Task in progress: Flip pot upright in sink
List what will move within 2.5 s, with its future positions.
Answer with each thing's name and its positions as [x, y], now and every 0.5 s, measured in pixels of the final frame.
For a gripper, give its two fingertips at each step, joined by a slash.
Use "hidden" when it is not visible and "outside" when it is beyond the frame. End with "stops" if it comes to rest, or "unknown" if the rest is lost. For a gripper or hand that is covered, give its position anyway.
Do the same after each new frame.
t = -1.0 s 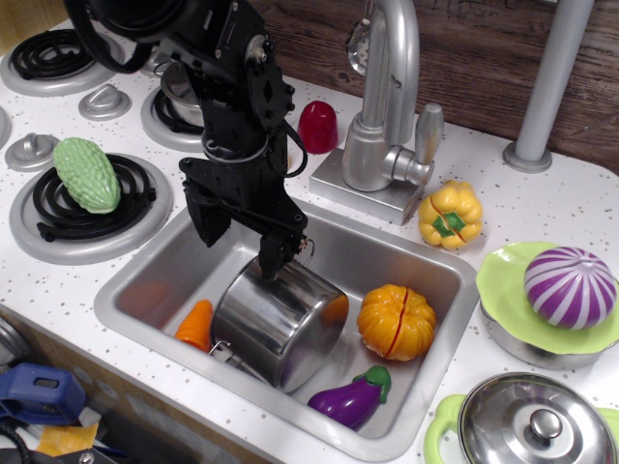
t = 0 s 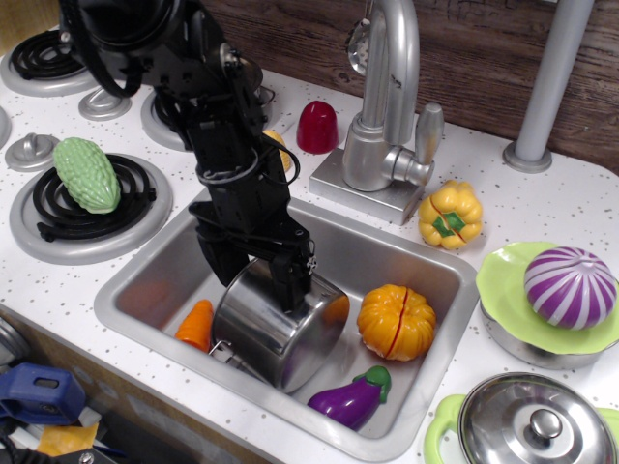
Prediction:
stainless steel pot: [280, 323] [284, 324] [294, 326] [261, 307] [262, 304] [280, 322]
black robot gripper: [231, 288]/[288, 310] [246, 299]/[299, 310] [296, 307]/[304, 306] [280, 315]/[288, 319] [289, 327]/[298, 332] [261, 327]/[314, 345]

